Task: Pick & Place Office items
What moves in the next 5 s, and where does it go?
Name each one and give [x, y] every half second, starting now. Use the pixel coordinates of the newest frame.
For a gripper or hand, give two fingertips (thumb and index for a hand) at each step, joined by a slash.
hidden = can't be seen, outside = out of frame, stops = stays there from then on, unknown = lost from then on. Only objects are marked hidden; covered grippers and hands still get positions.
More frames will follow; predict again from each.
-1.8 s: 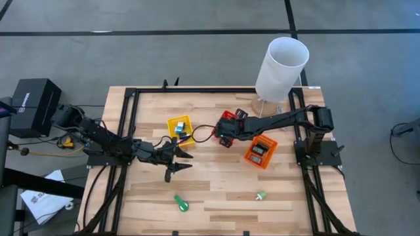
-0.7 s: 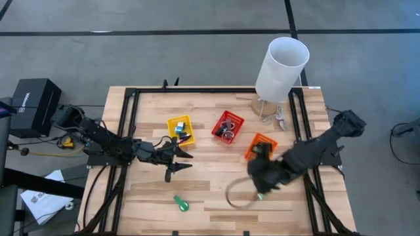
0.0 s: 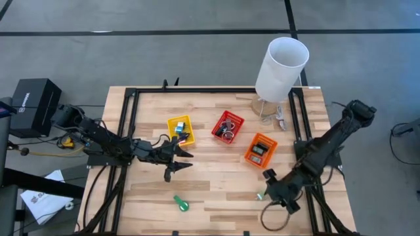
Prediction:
small green and white stamp: [261, 195] [261, 195] hidden hidden hidden hidden hidden hidden hidden [228, 175] [224, 172]
hand on the left: outside outside outside [343, 32]/[338, 35] [349, 72]/[343, 76] [388, 130]/[380, 132] outside outside outside outside outside
robot's left gripper: [194, 157]/[193, 165] [194, 156]/[193, 164] [194, 156]/[193, 164] [194, 156]/[193, 164] [194, 156]/[193, 164] [194, 156]/[193, 164] [194, 156]/[193, 164] [194, 156]/[193, 164] [194, 158]/[192, 165] [192, 162]/[190, 171] [202, 166]/[200, 176]
robot's right gripper: [271, 205]/[265, 195] [262, 199]/[258, 190] [263, 202]/[258, 193] [265, 203]/[261, 194] [266, 204]/[262, 195] [268, 203]/[264, 195] [266, 201]/[263, 192] [265, 199]/[263, 193] [257, 197]/[255, 192] [231, 185]/[231, 179] [221, 176]/[221, 171]

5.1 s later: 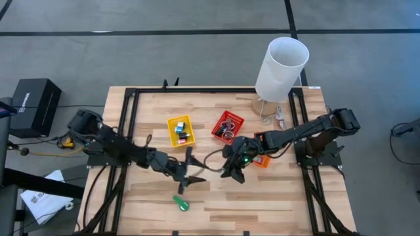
small green and white stamp: [223, 171] [224, 172] [220, 172] [218, 171] [217, 170] [217, 170] [217, 169] [215, 166] [204, 149] [196, 135] hidden
robot's left gripper: [208, 167]/[206, 178] [224, 169]/[220, 182] [224, 172]/[220, 183] [224, 171]/[222, 180] [225, 169]/[223, 176] [225, 169]/[223, 175] [223, 169]/[221, 176] [221, 166]/[219, 172] [208, 147]/[207, 154] [191, 125]/[193, 131] [183, 127]/[185, 133]
robot's right gripper: [221, 176]/[221, 172] [222, 178]/[222, 174] [219, 178]/[218, 174] [217, 176]/[216, 172] [217, 175]/[216, 170] [217, 175]/[216, 169] [221, 177]/[220, 169] [231, 179]/[232, 171] stops

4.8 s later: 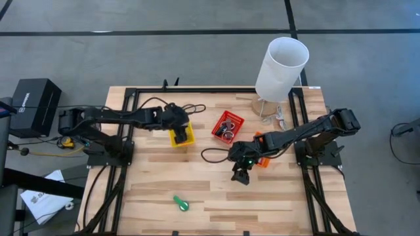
robot's left gripper: [185, 120]/[187, 126] [183, 131]/[184, 136] [182, 129]/[184, 138] [189, 148]/[188, 159] [190, 178]/[187, 188] [184, 194]/[180, 203] [183, 194]/[179, 203] [184, 194]/[180, 203] [187, 194]/[184, 201] [189, 194]/[187, 199] [189, 196]/[188, 196]
robot's right gripper: [232, 180]/[233, 171] [231, 180]/[232, 171] [230, 180]/[231, 171] [228, 179]/[227, 170] [227, 179]/[226, 170] [226, 179]/[224, 168] [221, 184]/[219, 174] stops

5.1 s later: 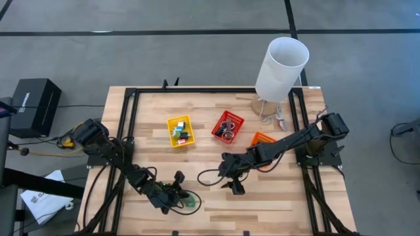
green staple remover: [189, 200] [193, 190] [200, 180] [201, 181] [202, 181] [204, 179] [205, 176] [206, 173] [206, 171] [208, 169] [217, 160]
robot's left gripper: [189, 196]/[189, 196] [195, 188]/[195, 188] [201, 178]/[201, 178] [201, 177]/[199, 182] [204, 172]/[199, 178] [207, 173]/[204, 177] [207, 174]/[207, 174] [210, 171]/[210, 171] [214, 166]/[214, 167] [212, 161]/[212, 162] [211, 158]/[212, 163]
robot's right gripper: [221, 188]/[219, 177] [217, 187]/[215, 177] [212, 187]/[212, 177] [214, 187]/[213, 178] [214, 188]/[214, 178] [215, 188]/[215, 179] [216, 188]/[215, 179] [214, 184]/[215, 176] [208, 180]/[209, 171] [209, 176]/[209, 175] [217, 170]/[217, 169]

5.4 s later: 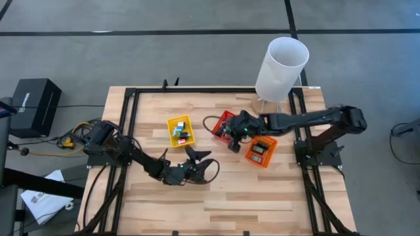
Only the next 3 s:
robot's left gripper: [211, 152]/[213, 159] [211, 150]/[213, 156] [205, 144]/[208, 149] [184, 125]/[186, 127] [162, 137]/[162, 137] [163, 145]/[163, 145] [163, 144]/[163, 144]
robot's right gripper: [226, 134]/[226, 134] [228, 129]/[228, 128] [232, 129]/[234, 121] [242, 126]/[244, 118] [257, 150]/[257, 149] [261, 148]/[261, 148] [266, 142]/[266, 142]

